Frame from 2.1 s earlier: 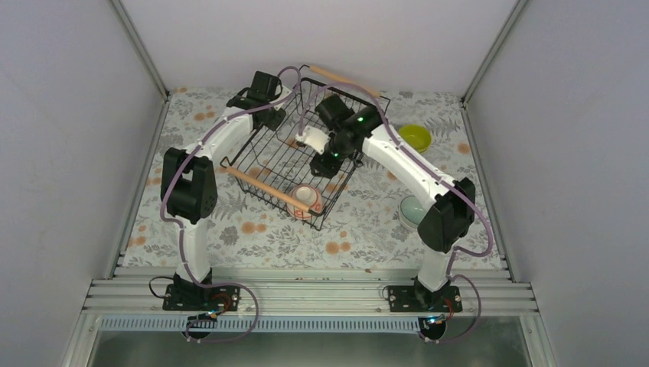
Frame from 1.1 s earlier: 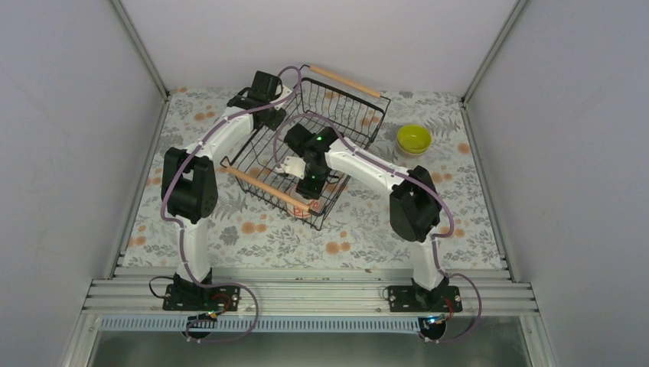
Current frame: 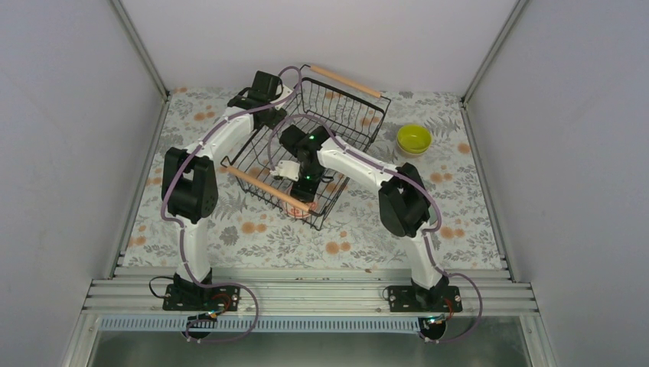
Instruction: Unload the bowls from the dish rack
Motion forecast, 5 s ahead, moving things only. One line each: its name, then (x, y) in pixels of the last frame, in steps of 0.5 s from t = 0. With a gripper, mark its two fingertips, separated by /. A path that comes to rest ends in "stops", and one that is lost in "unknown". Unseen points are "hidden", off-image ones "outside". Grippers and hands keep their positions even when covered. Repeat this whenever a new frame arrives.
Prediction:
white bowl with orange pattern: (301, 203) (301, 202) (303, 194) (311, 171) (321, 149) (323, 136) (330, 116) (334, 111) (335, 111) (331, 111) (327, 111)
robot's left gripper: (273, 113)/(274, 113) (274, 113)/(274, 113) (273, 113)/(274, 113) (272, 111)/(273, 111) (255, 113)/(272, 127) (251, 96)/(273, 115) (266, 77)/(287, 96) (297, 108)/(307, 118) (311, 109)/(312, 115) (317, 109)/(317, 115) (327, 114)/(326, 118)
robot's right gripper: (300, 204)/(305, 187) (297, 201)/(302, 187) (299, 196)/(303, 183) (309, 170)/(315, 158) (324, 144)/(333, 135) (321, 138)/(330, 130) (331, 120)/(342, 111) (339, 112)/(350, 103) (341, 111)/(352, 103) (338, 113)/(349, 105) (334, 113)/(344, 105)

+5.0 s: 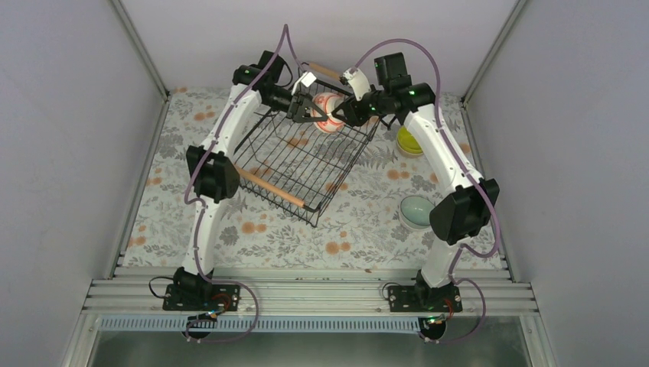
white bowl with orange pattern: (328, 112) (323, 110) (320, 108) (322, 108) (326, 112) (352, 118) (349, 125) (360, 134) (368, 137) (372, 136) (374, 134)
robot's left gripper: (327, 114)/(326, 118) (324, 113)/(324, 115) (325, 112)/(325, 113) (327, 115)/(327, 116) (331, 124)/(332, 126) (351, 144)/(352, 148) (346, 141)/(346, 146) (362, 149)/(361, 153) (363, 149)/(361, 153) (365, 147)/(363, 150) (368, 141)/(366, 144)
robot's right gripper: (334, 113)/(344, 105) (330, 117)/(339, 109) (328, 119)/(338, 110) (330, 123)/(342, 111) (361, 128)/(378, 112) (392, 113)/(412, 102) (405, 134)/(422, 122) (405, 127)/(422, 114) (401, 127)/(417, 109) (393, 126)/(405, 107) (380, 127)/(389, 110)

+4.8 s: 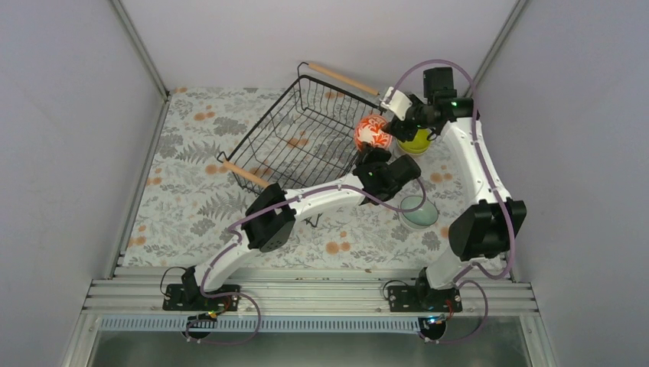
white bowl with orange pattern: (373, 134) (374, 133) (375, 132) (376, 132) (380, 118) (390, 109) (400, 117) (410, 124) (415, 130) stops
robot's left gripper: (365, 143)/(363, 146) (368, 141)/(366, 144) (370, 141)/(368, 144) (372, 135)/(365, 146) (378, 125)/(363, 149) (387, 108)/(376, 134) (324, 19)/(354, 50) (275, 55)/(304, 78) (282, 69)/(308, 92) (282, 73)/(308, 96) (283, 76)/(308, 99)
robot's right gripper: (383, 129)/(392, 112) (380, 123)/(387, 111) (380, 118)/(383, 113) (382, 118)/(382, 117) (384, 111)/(384, 111) (411, 92)/(412, 92) (419, 100)/(420, 100) (426, 118)/(426, 118) (429, 134)/(429, 134) stops

